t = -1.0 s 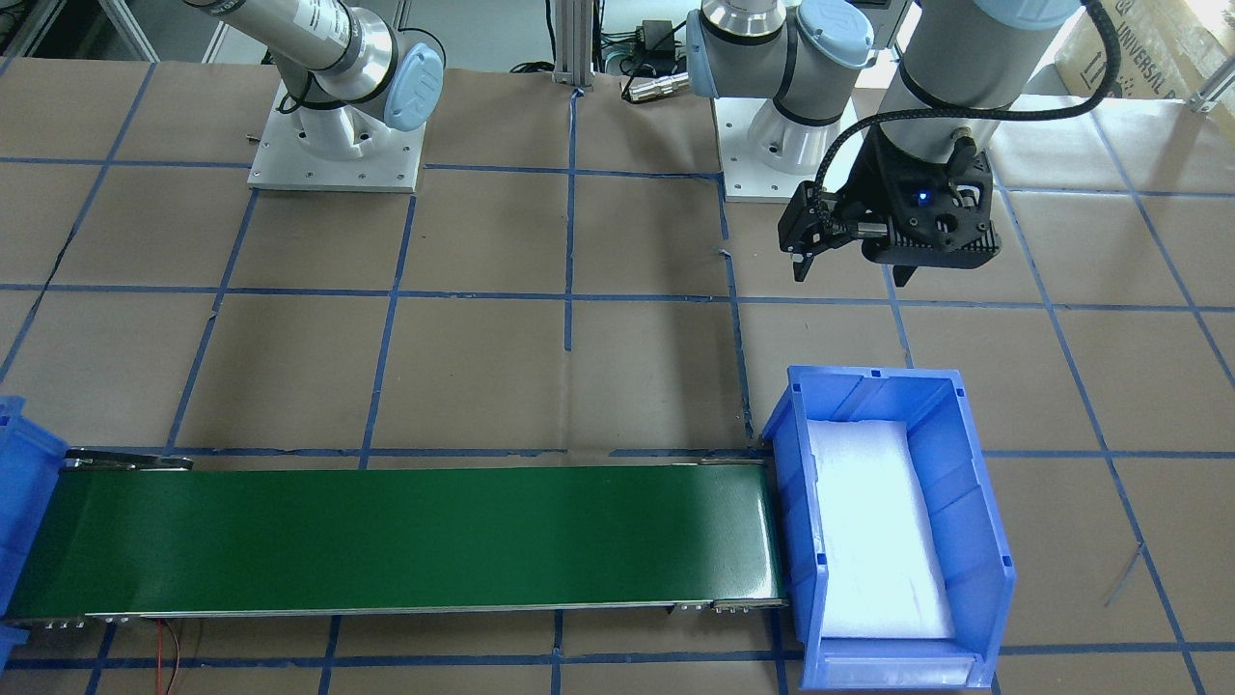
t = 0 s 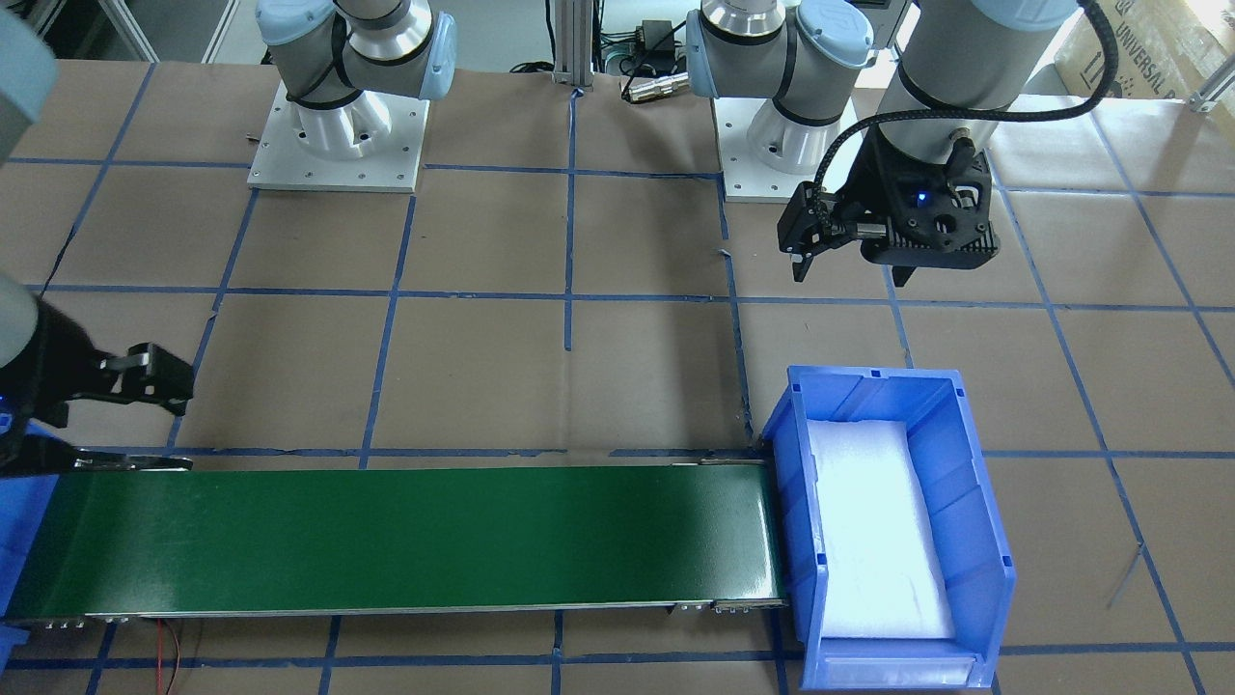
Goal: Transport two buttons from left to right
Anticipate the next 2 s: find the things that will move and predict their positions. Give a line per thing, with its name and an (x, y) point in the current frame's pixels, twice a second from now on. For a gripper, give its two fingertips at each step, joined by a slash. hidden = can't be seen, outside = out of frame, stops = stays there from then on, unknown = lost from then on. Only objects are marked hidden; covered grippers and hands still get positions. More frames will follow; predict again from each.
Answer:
robot's right gripper: (176, 407)/(68, 418) (343, 301)/(236, 303) (384, 291)/(284, 291) (405, 294)/(307, 299) (408, 295)/(311, 301)

